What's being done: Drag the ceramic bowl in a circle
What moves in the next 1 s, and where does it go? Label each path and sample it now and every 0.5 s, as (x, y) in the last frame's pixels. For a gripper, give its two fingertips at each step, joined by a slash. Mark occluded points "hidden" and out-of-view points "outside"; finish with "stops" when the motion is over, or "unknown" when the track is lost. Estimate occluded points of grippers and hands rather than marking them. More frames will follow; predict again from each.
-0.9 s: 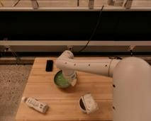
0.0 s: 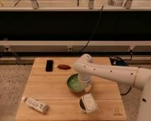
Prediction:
green ceramic bowl: (77, 83) (81, 78) (76, 75)
robot's right gripper: (87, 92)/(86, 92) (89, 87)/(88, 86) (83, 84)/(83, 84)

